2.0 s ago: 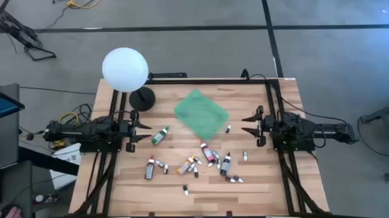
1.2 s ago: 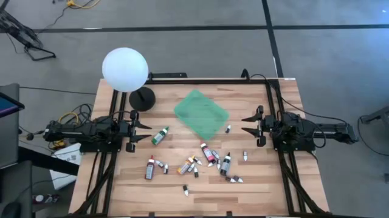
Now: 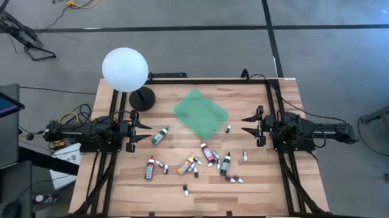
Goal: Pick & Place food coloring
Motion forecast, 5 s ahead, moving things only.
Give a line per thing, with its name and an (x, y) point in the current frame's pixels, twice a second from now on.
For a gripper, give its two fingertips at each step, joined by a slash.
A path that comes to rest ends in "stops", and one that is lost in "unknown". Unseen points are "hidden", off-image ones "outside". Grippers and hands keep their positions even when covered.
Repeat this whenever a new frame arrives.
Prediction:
robot's left gripper: (152, 129)/(152, 135) (152, 129)/(151, 135) (152, 128)/(151, 134) (152, 126)/(152, 131) (152, 126)/(152, 131) (152, 123)/(152, 128) (148, 116)/(149, 121) (148, 115)/(149, 121) (151, 119)/(152, 125) (152, 120)/(153, 126) (154, 125)/(154, 130)
robot's right gripper: (241, 128)/(241, 121) (241, 128)/(241, 121) (241, 128)/(241, 121) (241, 128)/(241, 120) (241, 128)/(241, 121) (243, 122)/(243, 116) (246, 119)/(245, 112) (219, 122)/(220, 117) (216, 136)/(219, 134) (222, 158)/(226, 158) (226, 168)/(230, 168)

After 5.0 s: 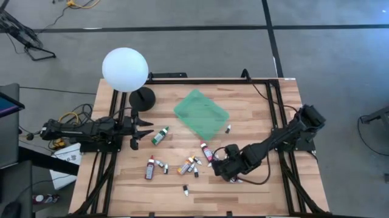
robot's right gripper: (226, 168)/(230, 168) (224, 166)/(232, 164) (222, 167)/(232, 165) (225, 164)/(234, 161) (228, 163)/(237, 159) (226, 167)/(234, 162) (228, 167)/(233, 162) (231, 166)/(233, 160) (229, 165)/(231, 158) stops

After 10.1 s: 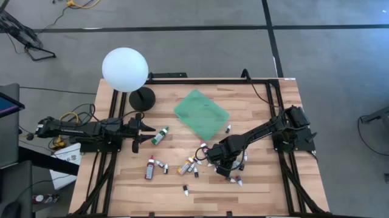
large black food coloring bottle: (234, 163) (234, 163) (232, 163) (231, 163) (231, 163) (229, 163) (225, 162) (221, 161) (218, 157) hidden hidden
robot's right gripper: (227, 164)/(228, 159) (227, 164)/(228, 160) (225, 164)/(226, 160) (224, 164)/(225, 160) (224, 164)/(225, 160) (221, 164)/(223, 160) (217, 164)/(218, 159) (213, 163)/(215, 159) (206, 158)/(207, 153) (202, 149)/(203, 144) (208, 138)/(210, 133)

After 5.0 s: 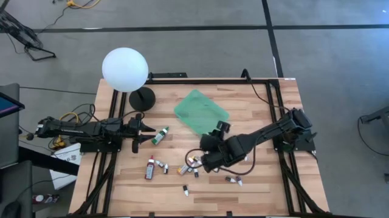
large black food coloring bottle: hidden (225, 139) (233, 139) (236, 138) (225, 134) (207, 126) (199, 116) (193, 107) (192, 106) (191, 105) (191, 101)
robot's left gripper: (156, 131)/(156, 136) (156, 129)/(156, 133) (156, 128)/(156, 132) (156, 127)/(156, 132) (156, 126)/(156, 131) (156, 127)/(156, 132) (155, 123)/(156, 128) (154, 119)/(156, 124) stops
robot's right gripper: (208, 138)/(210, 133) (222, 137)/(225, 133) (230, 139)/(233, 133) (233, 136)/(237, 131) (221, 134)/(223, 130) (202, 125)/(204, 120) (195, 116)/(196, 111) (188, 105)/(189, 101) (186, 104)/(188, 100) (186, 104)/(188, 100) (188, 97)/(190, 94)

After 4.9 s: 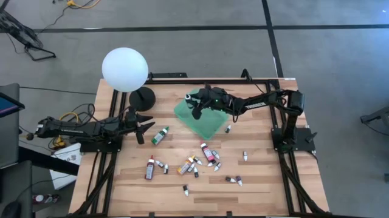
large black food coloring bottle: (190, 102) (193, 98) (193, 98) (193, 99) (194, 99) (194, 99) (194, 99) (195, 99) (196, 98) stops
robot's left gripper: (154, 118)/(155, 122) (156, 125)/(156, 130) stops
robot's right gripper: (187, 100)/(189, 96) (189, 95)/(192, 92) (189, 95)/(192, 92) (190, 95)/(193, 92) (191, 96)/(193, 93) (191, 96)/(193, 93) (190, 97)/(193, 93) (192, 96)/(195, 93) (192, 96)/(195, 93) (195, 91)/(198, 89) (193, 92)/(197, 90)

